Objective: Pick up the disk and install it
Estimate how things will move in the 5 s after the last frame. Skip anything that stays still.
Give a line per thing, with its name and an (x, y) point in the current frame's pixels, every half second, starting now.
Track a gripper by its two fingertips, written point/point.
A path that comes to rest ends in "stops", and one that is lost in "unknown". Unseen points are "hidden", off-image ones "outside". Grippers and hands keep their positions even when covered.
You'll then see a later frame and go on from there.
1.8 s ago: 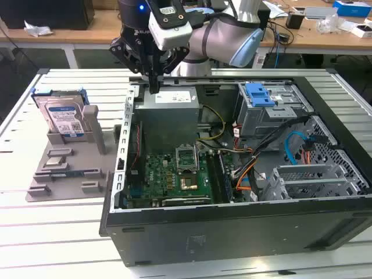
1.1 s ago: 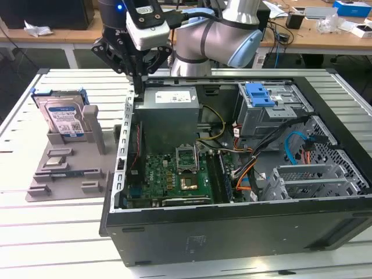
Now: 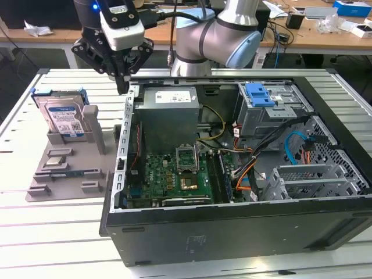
black robot gripper: (121, 94)/(126, 94) (114, 94)/(119, 94) (108, 94)/(113, 94) (103, 94)/(108, 94) (97, 94)/(102, 94) (92, 94)/(96, 94) (86, 94)/(91, 94) (82, 95)/(87, 94) (77, 95)/(81, 94) (71, 95)/(76, 94) (65, 95)/(70, 94)

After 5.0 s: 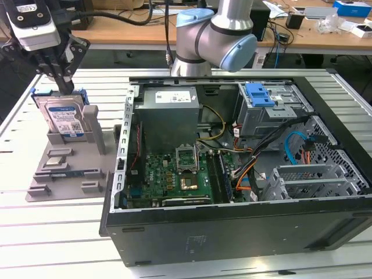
black robot gripper: (65, 95)/(70, 94) (61, 95)/(66, 94) (56, 95)/(61, 94) (51, 95)/(56, 94) (48, 95)/(52, 94) (44, 96)/(49, 94) (41, 96)/(46, 95) (37, 96)/(42, 95) (35, 96)/(39, 95) (33, 96)/(37, 95) (31, 98)/(36, 96)

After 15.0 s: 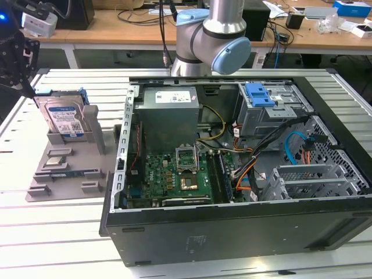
black robot gripper: (30, 98)/(34, 96) (30, 98)/(33, 96) (30, 98)/(33, 95) (29, 98)/(33, 95) (29, 98)/(33, 95) (29, 98)/(32, 95) (27, 99)/(32, 94) (24, 101)/(33, 92) (23, 102)/(33, 90) (23, 102)/(34, 89) (26, 99)/(36, 87)

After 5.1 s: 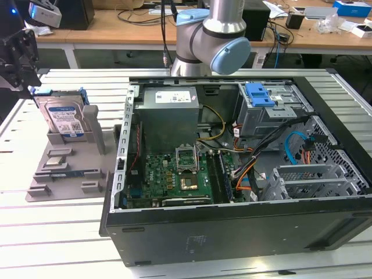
black robot gripper: (26, 99)/(37, 86) (32, 94)/(41, 82) (37, 93)/(45, 81) (40, 96)/(48, 85) (43, 100)/(51, 89) (46, 103)/(54, 93) (49, 106)/(56, 96) (52, 109)/(57, 99) stops

